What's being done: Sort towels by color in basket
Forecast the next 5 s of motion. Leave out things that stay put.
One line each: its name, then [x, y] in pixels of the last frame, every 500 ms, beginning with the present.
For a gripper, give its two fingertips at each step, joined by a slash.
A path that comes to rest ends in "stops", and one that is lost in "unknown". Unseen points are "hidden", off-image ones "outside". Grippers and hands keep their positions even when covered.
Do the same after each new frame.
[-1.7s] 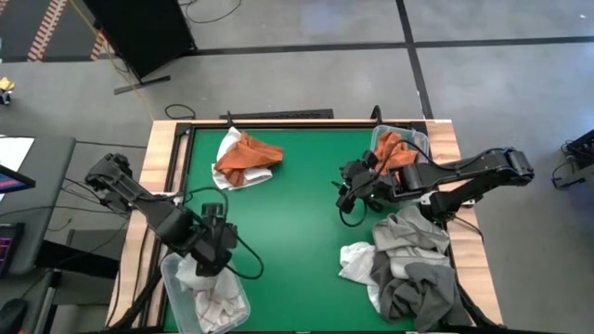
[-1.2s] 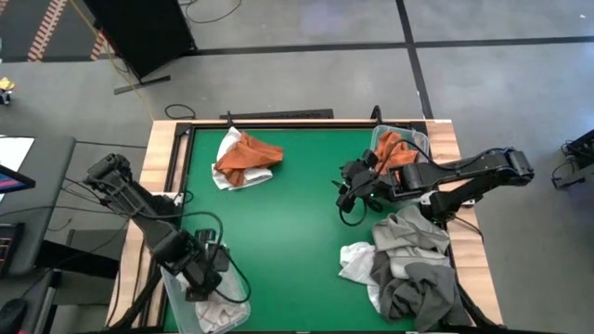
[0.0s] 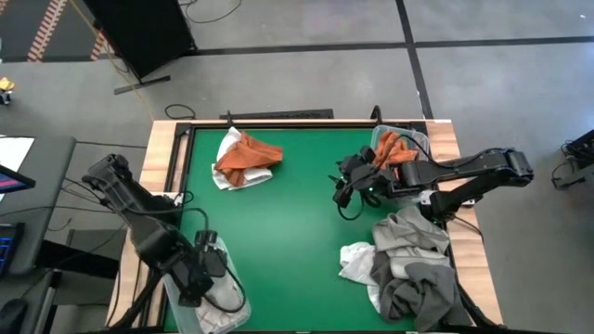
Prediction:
off-white waffle towel: [205, 276] [205, 275] [206, 275] [206, 275] [206, 275] [206, 277] [208, 281] [210, 283] stops
robot's left gripper: [217, 267]/[213, 283] [228, 210]/[228, 225] [239, 170]/[241, 184] [240, 154]/[243, 165] [254, 145]/[258, 160] [253, 137]/[259, 152] [251, 142]/[259, 156] [252, 149]/[254, 155] [251, 142]/[251, 142] stops
robot's right gripper: [328, 177]/[336, 164] [305, 184]/[311, 170] [297, 180]/[302, 167] [296, 186]/[301, 173] [295, 193]/[300, 180] [294, 201]/[298, 187] [293, 204]/[297, 191] [293, 204]/[297, 190] [293, 204]/[297, 190] [290, 212]/[293, 198] [291, 286]/[283, 271]

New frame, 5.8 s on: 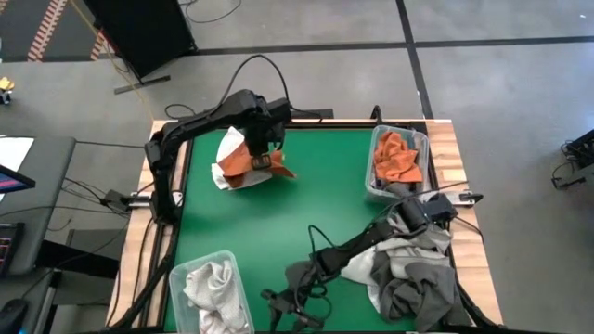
rust orange towel: [251, 163] [254, 166] [255, 168] [255, 170] [255, 170] [256, 171] [276, 181] [283, 214] [275, 216] [271, 213] [270, 213]
clear plastic basket: [211, 300] [211, 300] [211, 300] [211, 300] [200, 291] [195, 284] stops
off-white waffle towel: [212, 286] [212, 286] [212, 286] [212, 286] [203, 277] [197, 271] stops
robot's left gripper: [259, 154]/[259, 154] [261, 158]/[261, 158] [263, 163]/[263, 163] [263, 163]/[263, 163] [263, 163]/[263, 163] [263, 163]/[263, 163] [279, 169]/[279, 169] [279, 190]/[279, 190] [270, 198]/[270, 199] [281, 183]/[281, 203] [268, 196]/[268, 215]
robot's right gripper: outside outside outside outside outside/[238, 326] [250, 330]/[242, 316] [283, 299]/[278, 282] [305, 298]/[303, 280] [311, 304]/[310, 286] [314, 307]/[312, 289] [317, 311]/[316, 292]

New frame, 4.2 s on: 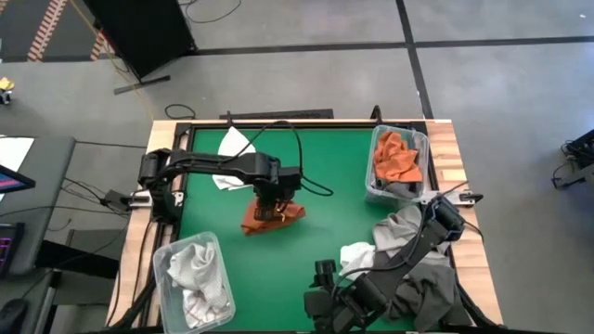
rust orange towel: [271, 213] [270, 213] [269, 213] [276, 211] [319, 183] [340, 168] [350, 166] [357, 169] [365, 172] [367, 170] [366, 164]
robot's left gripper: [272, 194]/[270, 201] [278, 188]/[278, 207] [269, 198]/[269, 216] [278, 208]/[277, 208] [317, 179]/[317, 180] [348, 156]/[348, 157] [353, 160]/[353, 161] [360, 167]/[360, 168] [366, 165]/[366, 166] [375, 165]/[375, 166] [371, 158]/[371, 159]
robot's right gripper: [313, 306]/[311, 287] [316, 309]/[314, 290] [317, 311]/[316, 293] [317, 311]/[316, 292] [318, 302]/[319, 284] [322, 329]/[321, 309] [347, 319]/[348, 294] [337, 285]/[342, 261] [312, 238]/[321, 216] [304, 216]/[314, 195] [326, 197]/[337, 179]

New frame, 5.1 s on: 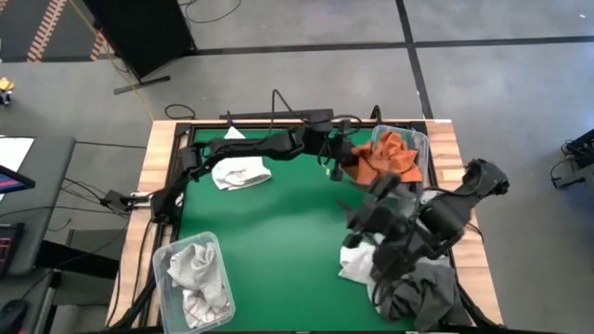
rust orange towel: [366, 163] [343, 161] [327, 172] [325, 176] [316, 179] [312, 180] [319, 178] [335, 172] [354, 150] [365, 126] [364, 126]
robot's left gripper: [367, 155]/[367, 155] [346, 150]/[346, 151] [334, 164]/[334, 165] [334, 169]/[334, 170] [329, 175]/[328, 175] [327, 177]/[324, 181] [319, 163]/[312, 173] [295, 150]/[290, 160] [295, 154]/[291, 164] [297, 175]/[292, 185] [296, 180]/[290, 189]
robot's right gripper: [336, 195]/[347, 178] [358, 193]/[369, 177] [354, 189]/[366, 174] [334, 189]/[346, 171] [317, 187]/[332, 162] [317, 177]/[323, 167] [325, 177]/[326, 175] [345, 178]/[346, 177] [366, 150]/[367, 149] [371, 132]/[372, 131] [367, 125]/[368, 124]

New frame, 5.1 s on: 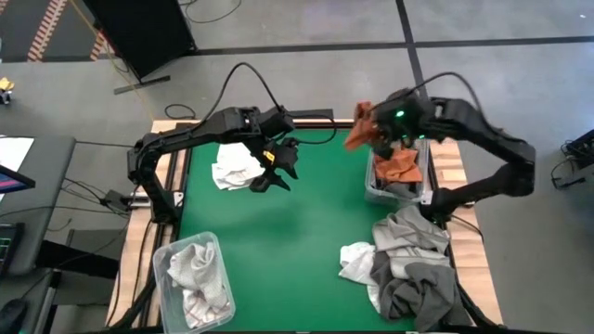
rust orange towel: [364, 126] [382, 147] [392, 160] [394, 161] [394, 159] [394, 155] stops
white towel: [239, 163] [239, 163] [239, 163] [239, 163] [239, 163] [239, 163] [239, 163] [239, 163] [239, 163] [239, 163] [250, 172]
robot's left gripper: [296, 180]/[290, 189] [296, 191]/[288, 200] [294, 195]/[286, 203] [294, 193]/[287, 202] [293, 191]/[286, 200] [286, 187]/[280, 196] [272, 172]/[267, 183] [252, 174]/[248, 185] stops
robot's right gripper: [374, 125]/[374, 124] [393, 146]/[394, 145] [400, 170]/[401, 169] [398, 173]/[401, 170] [397, 167]/[408, 157] [391, 153]/[405, 142] [343, 156]/[349, 140] [289, 181]/[292, 163] [270, 184]/[274, 168] [259, 179]/[265, 165] [268, 174]/[268, 174]

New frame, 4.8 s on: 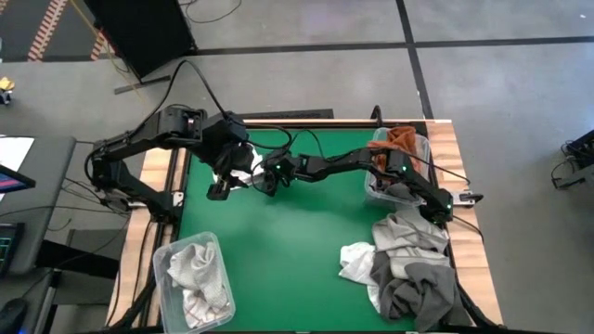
white towel: [239, 163] [266, 186] [293, 210] [303, 226] [294, 223] [294, 223] [294, 223] [294, 223] [295, 223] [299, 225] [303, 221]
robot's left gripper: [252, 175]/[248, 187] [250, 176]/[246, 187] [256, 184]/[253, 195] [262, 190]/[258, 200] [262, 196]/[258, 207] [270, 201]/[265, 211] [261, 208]/[258, 218] [261, 227]/[254, 237] [274, 226]/[269, 236] [297, 218]/[289, 236] [310, 217]/[303, 235]
robot's right gripper: [260, 173]/[263, 167] [286, 189]/[286, 189] [323, 211]/[323, 211] [309, 214]/[309, 213] [302, 225]/[302, 218] [305, 232]/[305, 210] [305, 238]/[305, 214] [310, 239]/[310, 216] [311, 237]/[313, 215] [322, 246]/[325, 223] [322, 247]/[327, 224]

